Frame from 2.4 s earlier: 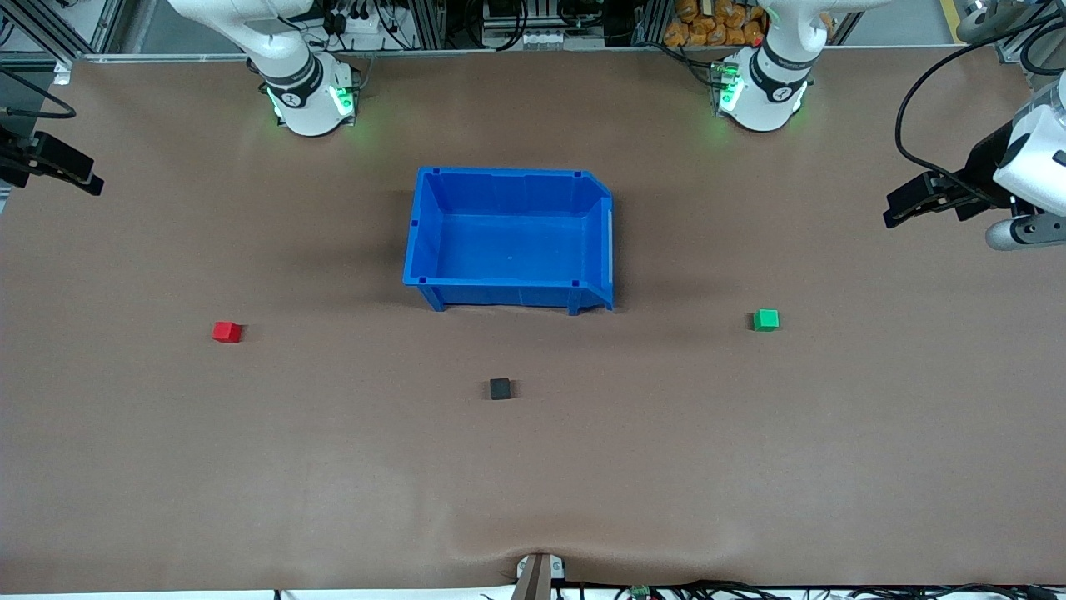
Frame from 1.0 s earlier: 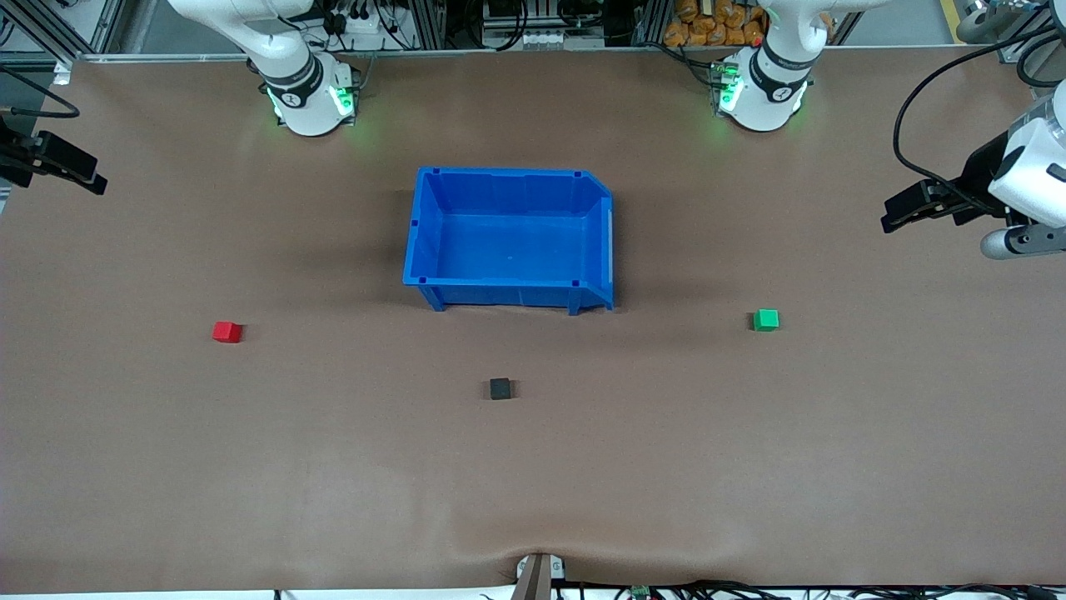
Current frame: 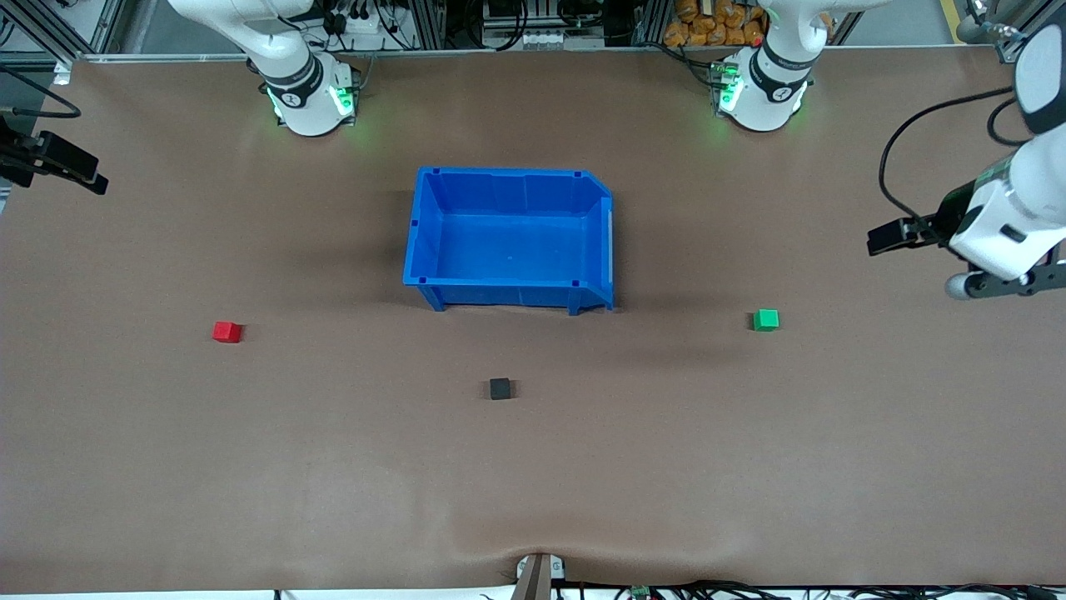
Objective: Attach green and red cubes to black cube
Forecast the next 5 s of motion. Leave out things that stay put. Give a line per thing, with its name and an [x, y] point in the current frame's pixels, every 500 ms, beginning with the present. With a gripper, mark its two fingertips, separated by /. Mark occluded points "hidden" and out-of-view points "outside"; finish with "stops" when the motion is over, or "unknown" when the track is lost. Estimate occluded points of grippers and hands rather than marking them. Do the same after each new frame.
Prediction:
green cube: [766, 320] [766, 320] [766, 320] [766, 320] [766, 320] [766, 320] [766, 320] hidden hidden [735, 338] [710, 361]
robot's left gripper: [877, 253]/[941, 244] [843, 287]/[901, 280] [822, 302]/[876, 296] [798, 313]/[849, 308] [778, 323]/[825, 320] [767, 330]/[807, 328] [759, 333]/[791, 332] [755, 328]/[783, 328] [757, 329]/[775, 329] [730, 350]/[747, 346] [709, 374]/[724, 365]
robot's right gripper: [35, 182]/[103, 188] [39, 184]/[107, 190] [46, 190]/[113, 196] [56, 196]/[122, 202] [58, 198]/[124, 204] [64, 204]/[129, 210] [76, 215]/[138, 220] [82, 221]/[142, 226] [91, 228]/[150, 233] [95, 233]/[154, 239] [102, 245]/[159, 250]

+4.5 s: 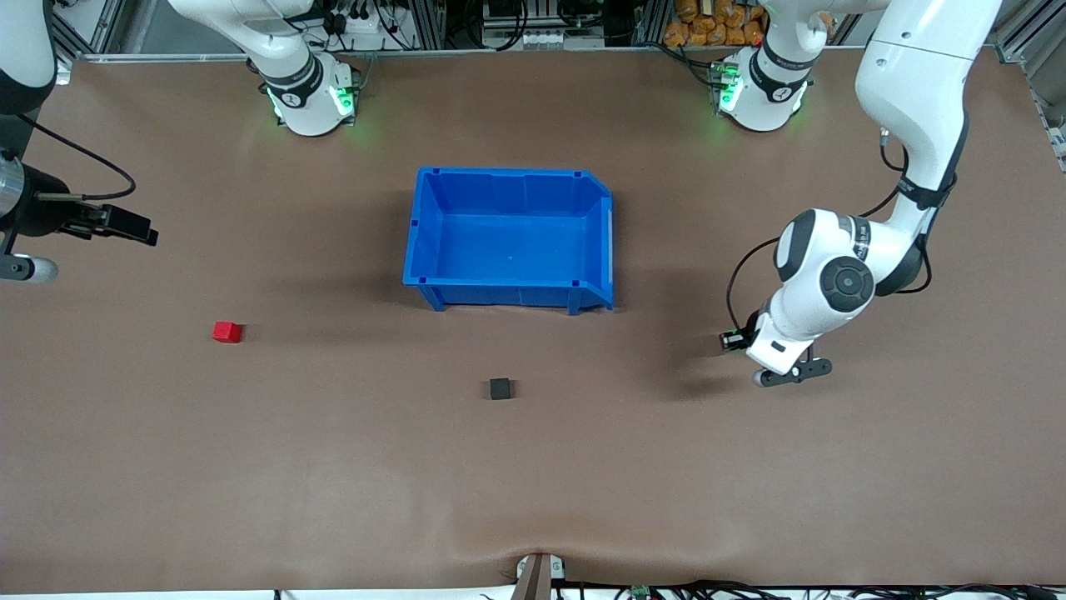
green cube: [735, 338] [710, 362] [660, 367] [610, 373] [564, 379] [547, 383] [534, 387] [530, 389] [526, 389] stops
robot's left gripper: [729, 351]/[747, 346] [708, 374]/[724, 365] [669, 390]/[680, 377] [609, 391]/[617, 375] [566, 387]/[572, 370] [546, 393]/[549, 375] [537, 395]/[538, 376] [534, 396]/[533, 377] stops
robot's right gripper: [95, 234]/[154, 239] [102, 245]/[160, 250] [103, 253]/[159, 260] [107, 262]/[162, 269] [112, 267]/[166, 274] [122, 283]/[176, 290] [127, 288]/[179, 296] [136, 299]/[188, 307] [136, 305]/[185, 314] [144, 308]/[193, 318] [153, 313]/[200, 322]

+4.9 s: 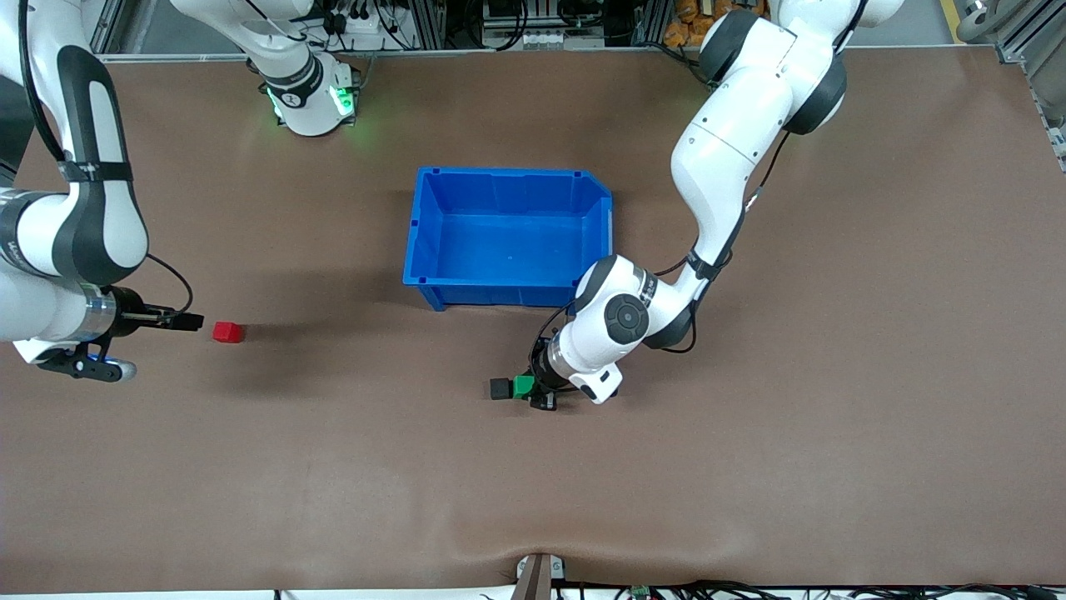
robot's left gripper: [527, 392]/[526, 374] [528, 395]/[527, 372] [530, 406]/[529, 362] [557, 411]/[566, 363] [605, 406]/[621, 357] [675, 377]/[706, 331] [783, 326]/[829, 292] [846, 263]/[906, 240] [844, 246]/[909, 231] [841, 245]/[907, 234] [860, 217]/[930, 204]
robot's right gripper: [151, 311]/[198, 321] [161, 320]/[208, 328] [167, 331]/[214, 335] [174, 330]/[219, 335] [186, 330]/[229, 335] [189, 332]/[231, 336] [200, 332]/[236, 336] [206, 334]/[234, 338] [216, 335]/[233, 337] stops

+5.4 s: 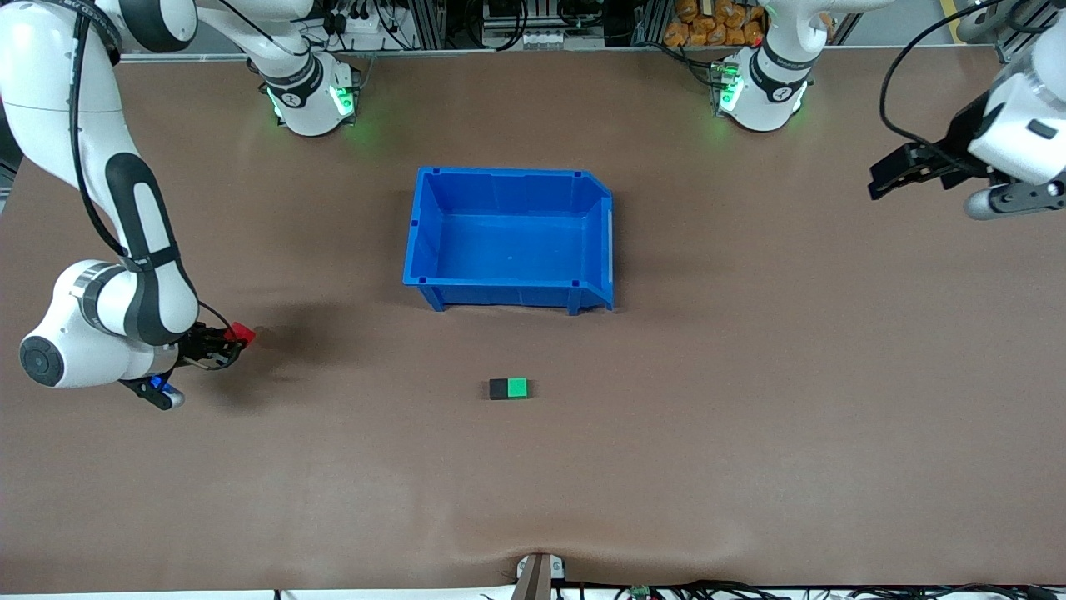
red cube: [242, 335] [254, 339] [269, 344] [289, 349] [306, 351] [326, 359] [348, 369] [376, 376] [398, 382] [417, 389] [441, 394]
robot's right gripper: [228, 333]/[243, 342] [244, 335]/[257, 347] [257, 339]/[267, 354] [279, 343]/[288, 358] [298, 344]/[305, 361] [314, 355]/[319, 373] [344, 360]/[347, 379] [372, 367]/[373, 386] [396, 370]/[395, 390] [413, 380]/[412, 400] [439, 385]/[437, 404]

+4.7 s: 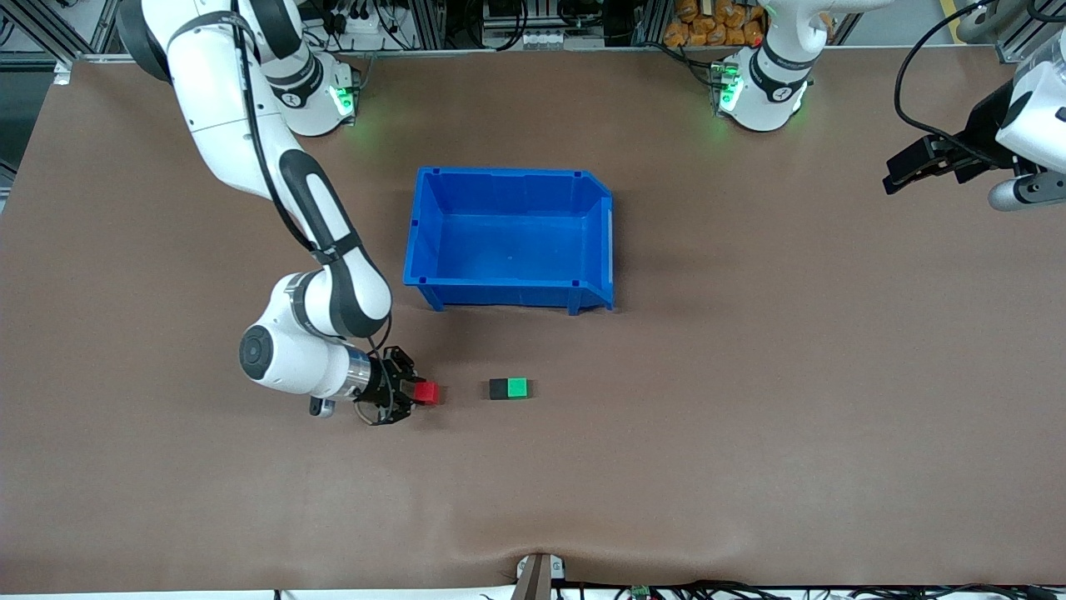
red cube: [425, 392] [446, 395] [458, 393] [471, 391] [478, 390] stops
robot's right gripper: [422, 382]/[421, 402] [443, 385]/[441, 404] [455, 384]/[453, 403] [467, 382]/[465, 401] [478, 380]/[476, 399] [478, 374]/[475, 402] [475, 368]/[471, 413] [473, 371]/[468, 416] [465, 372]/[462, 417] [458, 378]/[456, 424] [447, 369]/[447, 416]

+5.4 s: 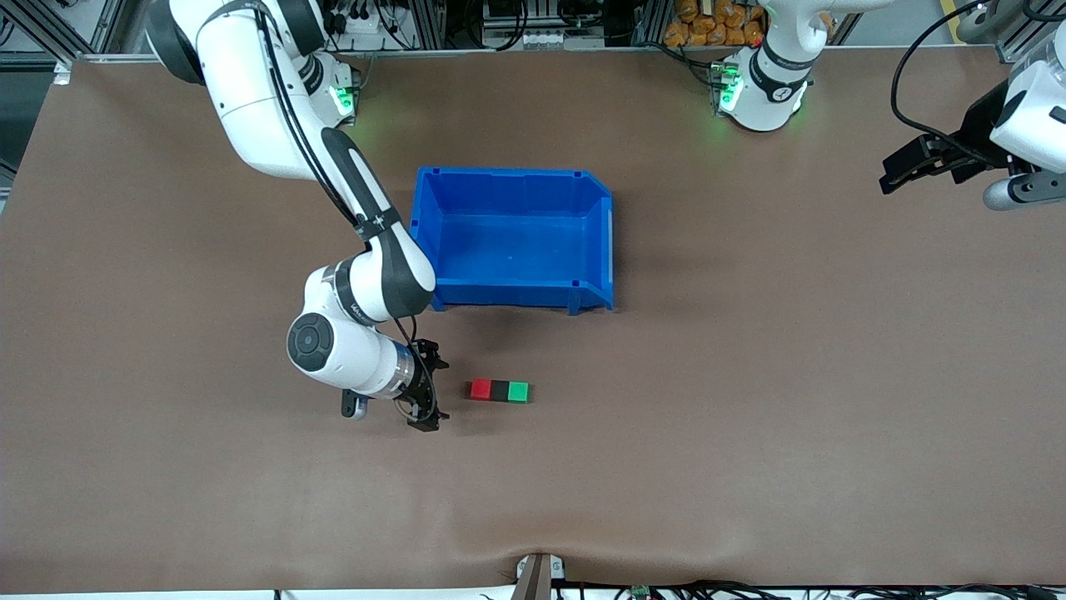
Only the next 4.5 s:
robot's right gripper: [445, 368]/[445, 415] [425, 367]/[429, 414] [386, 363]/[396, 412] [359, 365]/[378, 412] [310, 354]/[336, 397] [269, 350]/[302, 389] [238, 349]/[275, 383] [186, 340]/[229, 368] [150, 332]/[198, 353] [109, 323]/[163, 337]

